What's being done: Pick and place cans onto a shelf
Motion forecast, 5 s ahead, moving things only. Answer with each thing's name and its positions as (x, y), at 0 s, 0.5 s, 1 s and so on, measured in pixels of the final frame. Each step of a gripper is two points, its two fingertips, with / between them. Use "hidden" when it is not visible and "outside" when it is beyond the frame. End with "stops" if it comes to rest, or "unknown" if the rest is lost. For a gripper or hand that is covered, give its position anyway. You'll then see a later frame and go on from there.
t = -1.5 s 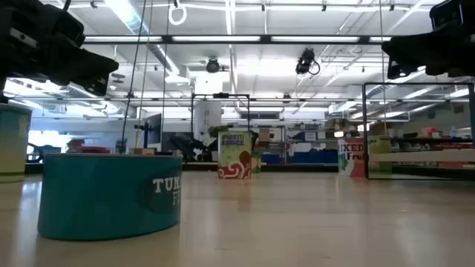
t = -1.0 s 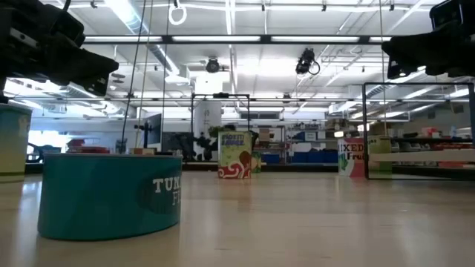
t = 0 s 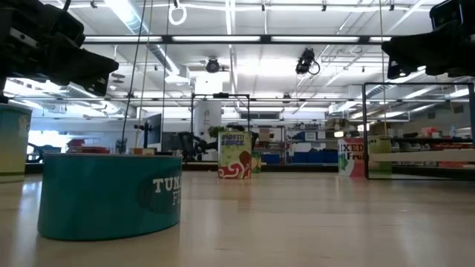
pink and white mixed fruit can: (353, 157) (353, 157) (353, 157) (353, 157) (353, 157) (353, 157) (353, 157) (353, 157) (349, 157) (343, 152) (332, 121)
robot's left gripper: (116, 66)/(113, 64) (116, 66)/(113, 64) (116, 66)/(113, 64) (116, 17)/(113, 15) (121, 21)/(119, 18) (123, 23)/(121, 20) (123, 21)/(120, 18) (127, 29)/(126, 25) (129, 31)/(128, 28) stops
robot's right gripper: (389, 45)/(382, 48) (389, 44)/(382, 48) (389, 45)/(382, 48) (381, 48)/(375, 49) (373, 33)/(369, 39) (335, 19)/(336, 25) (330, 102)/(336, 102) (336, 142)/(351, 140) (338, 145)/(348, 143) (335, 143)/(337, 143) (305, 101)/(306, 101)

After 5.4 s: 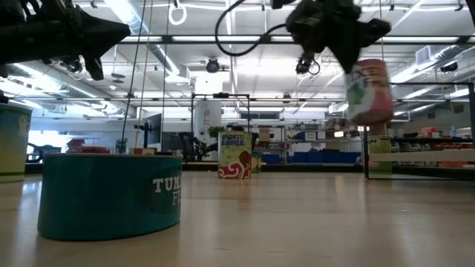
pink and white mixed fruit can: (369, 92) (427, 93) (435, 121) (425, 126) stops
green and red spaghetti can: (235, 155) (235, 155) (235, 155) (235, 155) (235, 155) (235, 155) (235, 155) (235, 155) (235, 155) (236, 155) (273, 109)
robot's left gripper: (129, 32)/(128, 28) (128, 26)/(127, 22) (129, 19)/(128, 15) (137, 27)/(136, 16) (138, 28)/(137, 16) (137, 29)/(137, 17) (129, 20)/(128, 9) (123, 13)/(123, 0) (123, 12)/outside (123, 9)/outside outside
robot's right gripper: (351, 73)/(352, 73) (408, 75)/(409, 75) (419, 102)/(420, 102) (404, 105)/(409, 104) (410, 107)/(413, 107) (408, 102)/(411, 102) (361, 62)/(369, 67) (259, 80)/(258, 84) (235, 120)/(234, 120) (231, 136)/(231, 137) (243, 126)/(244, 126)

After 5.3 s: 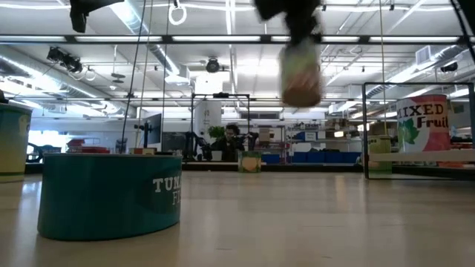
green and red spaghetti can: (301, 74) (438, 19) (472, 100) (474, 121) (474, 126) stops
robot's right gripper: (294, 46)/(295, 47) outside (472, 86)/(473, 86) (460, 98)/(462, 98) (461, 103)/(465, 102) (460, 101)/(473, 99) (460, 107)/outside (451, 104)/(470, 102) (416, 70)/(433, 71) (362, 82)/(374, 82) (353, 120)/(363, 117)

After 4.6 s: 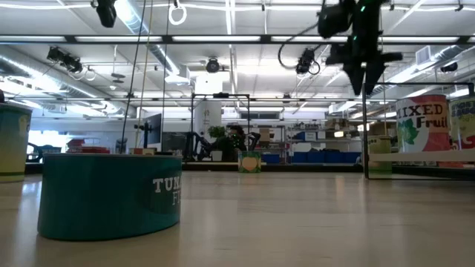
light green can: (379, 156) (379, 156) (380, 156) (381, 156) (381, 156) (381, 156) (381, 156) (380, 151) (380, 145) (370, 119) (376, 74)
robot's right gripper: (359, 94)/(370, 93) (356, 121)/(366, 119) (361, 132)/(370, 131) (360, 133)/(369, 130) (363, 133)/(374, 129) (355, 126)/(367, 124) (359, 130)/(372, 129) (360, 143)/(372, 139) (365, 141)/(367, 141) (358, 103)/(358, 103) (348, 45)/(348, 45)

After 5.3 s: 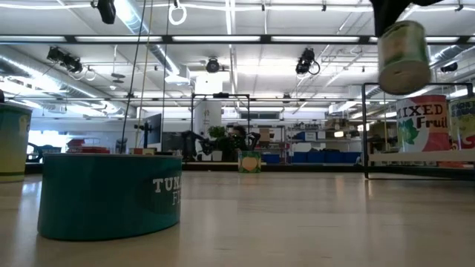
light green can: (404, 58) (463, 45) (474, 82) (474, 97) (474, 103) (474, 109) stops
blue and yellow carrots can: (1, 142) (1, 142) (1, 142) (1, 142) (1, 142) (1, 142) (1, 142) (1, 142) (1, 142) (18, 143) (100, 146)
robot's left gripper: outside outside outside outside outside outside outside outside outside outside (64, 126)/(64, 128)
robot's right gripper: (380, 37)/(380, 37) (443, 27)/(443, 27) (449, 51)/(450, 51) (437, 58)/(437, 58) (449, 64)/(450, 64) outside outside outside outside outside outside

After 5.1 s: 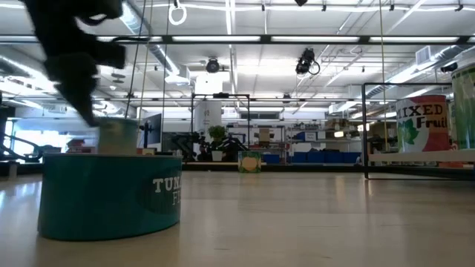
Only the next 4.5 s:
blue and yellow carrots can: (117, 147) (183, 150) (193, 149) (206, 149) (232, 148) (232, 148) (232, 143) (233, 135) (234, 128) (325, 42)
robot's left gripper: (94, 126)/(95, 126) (154, 109)/(153, 111) (166, 140)/(160, 146) (219, 132)/(213, 132) (201, 114)/(193, 110) (144, 77)/(141, 67) (135, 71)/(137, 61) (134, 71)/(139, 59) (138, 52)/(141, 31) (149, 13)/outside
robot's right gripper: outside (239, 7)/(245, 13) (238, 25)/(247, 34) (270, 48)/(272, 54) (256, 29)/(258, 48) (208, 77)/(222, 92) (212, 107)/(226, 117) (224, 127)/(233, 133) (228, 133)/(236, 136) outside/(307, 12)

